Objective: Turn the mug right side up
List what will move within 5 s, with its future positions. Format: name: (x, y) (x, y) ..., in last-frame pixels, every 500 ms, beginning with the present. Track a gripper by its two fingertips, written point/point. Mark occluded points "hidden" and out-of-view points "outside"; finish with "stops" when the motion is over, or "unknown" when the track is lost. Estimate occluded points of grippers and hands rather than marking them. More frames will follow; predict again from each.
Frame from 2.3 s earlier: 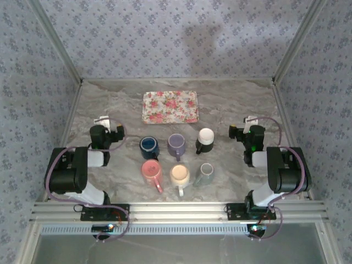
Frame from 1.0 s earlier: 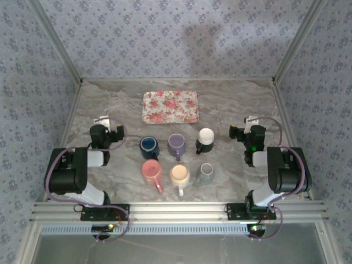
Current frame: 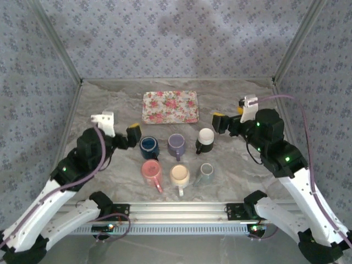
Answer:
black and white mug: (205, 141) (205, 141) (205, 141) (205, 141) (205, 141) (204, 141) (207, 130) (207, 116) (199, 107) (192, 101) (186, 104)
robot's left gripper: (115, 122)/(137, 124) (120, 148)/(141, 148) (127, 144)/(147, 143) (126, 144)/(146, 144) (126, 144)/(146, 144) (126, 143)/(145, 144) (128, 142)/(146, 143) (145, 132)/(159, 132) (181, 123)/(185, 122) (186, 121)/(186, 121) (186, 121)/(185, 122)
robot's right gripper: (214, 114)/(236, 110) (210, 130)/(232, 129) (205, 123)/(225, 132) (198, 125)/(216, 135) (198, 132)/(215, 141) (198, 136)/(212, 143) (201, 135)/(213, 142) (210, 106)/(223, 114) (198, 102)/(205, 108) (194, 99)/(197, 103) (188, 106)/(189, 108)

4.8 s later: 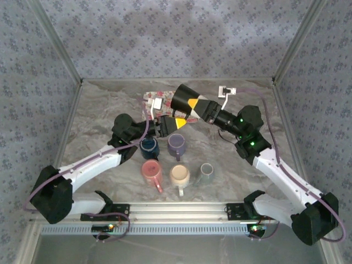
black and white mug: (187, 102) (185, 107) (179, 106) (166, 101) (157, 98) (155, 91) (153, 92) stops
robot's left gripper: (186, 121)/(185, 121) (185, 122)/(184, 122) (180, 127)/(181, 127) (166, 107)/(168, 107) (154, 107)/(156, 107) (154, 101)/(157, 101) (152, 102)/(154, 102) (149, 103)/(152, 103) (146, 101)/(153, 101) (142, 96)/(153, 96) (136, 100)/(149, 99)
robot's right gripper: (190, 101)/(192, 104) (187, 107)/(188, 108) (192, 111)/(195, 112) (206, 114)/(216, 117) (208, 119)/(219, 120) (207, 123)/(219, 124) (210, 124)/(223, 127) (210, 125)/(223, 128) (210, 126)/(223, 129) (210, 128)/(224, 130) (190, 133)/(207, 129)

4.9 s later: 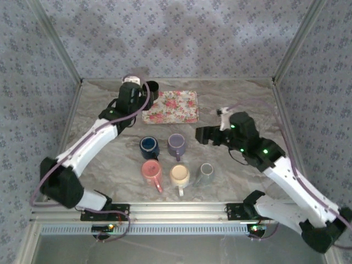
purple mug: (177, 146) (177, 146) (177, 146) (177, 146) (177, 146) (184, 138) (196, 125) (204, 112) (198, 103) (195, 104) (193, 105)
robot's left gripper: (134, 96)/(148, 95) (120, 122)/(135, 123) (120, 128)/(135, 130) (119, 128)/(135, 130) (119, 128)/(134, 130) (123, 128)/(138, 130) (157, 119)/(167, 119) (181, 119)/(184, 116) (187, 118)/(185, 116) (192, 120)/(190, 119) (191, 119)/(191, 119)
robot's right gripper: (197, 130)/(214, 128) (170, 134)/(190, 129) (168, 137)/(187, 134) (168, 142)/(187, 139) (170, 146)/(185, 144) (174, 139)/(190, 138) (195, 108)/(209, 114) (202, 107)/(211, 115) (196, 98)/(200, 106) (190, 102)/(194, 109) (190, 102)/(194, 108)

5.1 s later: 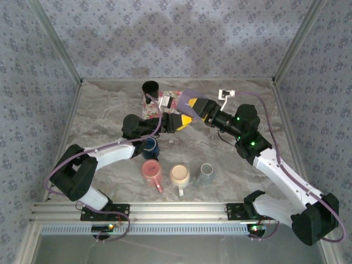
purple mug: (192, 106) (186, 98) (179, 94) (174, 93) (171, 93) stops
robot's left gripper: (192, 119)/(191, 119) (185, 108)/(186, 108) (176, 105)/(179, 106) (173, 102)/(175, 103) (167, 105)/(169, 105) (168, 104)/(170, 104) (164, 101)/(172, 102) (161, 99)/(170, 100) (135, 112)/(150, 112) (88, 129)/(105, 123) (87, 129)/(104, 123)
robot's right gripper: (190, 102)/(195, 109) (212, 106)/(222, 113) (218, 115)/(233, 121) (217, 115)/(233, 121) (217, 117)/(233, 123) (217, 117)/(233, 124) (217, 118)/(233, 125) (218, 124)/(235, 129) (189, 142)/(208, 137) (149, 134)/(168, 127) (142, 141)/(161, 135)

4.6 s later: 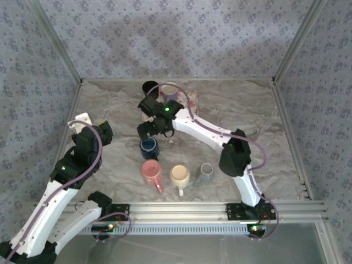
dark blue mug: (150, 148) (150, 148) (150, 148) (151, 148) (152, 147) (173, 134) (200, 117) (205, 109) (204, 103) (208, 107) (201, 106)
robot's left gripper: (86, 130)/(103, 123) (88, 128)/(105, 122) (90, 128)/(107, 122) (90, 128)/(107, 122) (90, 128)/(108, 122) (107, 125)/(126, 122) (159, 122)/(171, 121) (186, 119)/(186, 116) (188, 119)/(186, 118) (184, 121)/(184, 119) (196, 126)/(195, 125)
robot's right gripper: (145, 135)/(164, 128) (141, 142)/(160, 136) (138, 148)/(157, 141) (142, 152)/(159, 145) (145, 150)/(159, 143) (160, 124)/(177, 122) (197, 110)/(211, 116) (203, 103)/(210, 110) (202, 99)/(206, 107) (205, 104)/(212, 109) (199, 102)/(204, 108)

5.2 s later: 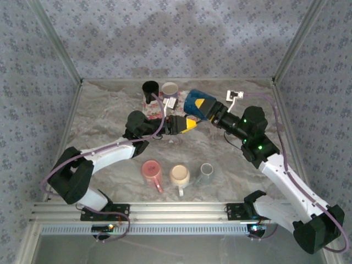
dark blue mug: (199, 105) (197, 105) (195, 106) (193, 99) (192, 93) (191, 91) hidden hidden hidden hidden hidden
robot's left gripper: (196, 124)/(195, 123) (195, 121)/(194, 121) (193, 121)/(192, 121) (189, 126)/(189, 126) (189, 110)/(190, 110) (187, 103)/(190, 104) (191, 103)/(194, 103) (187, 103)/(189, 104) (185, 105)/(187, 105) (184, 102)/(188, 102) (182, 102)/(191, 102)
robot's right gripper: (197, 102)/(202, 108) (195, 103)/(199, 108) (193, 105)/(197, 109) (198, 107)/(207, 112) (217, 114)/(232, 120) (220, 118)/(237, 124) (219, 120)/(237, 125) (219, 121)/(237, 127) (220, 122)/(238, 128) (222, 124)/(239, 129) (224, 124)/(241, 130)

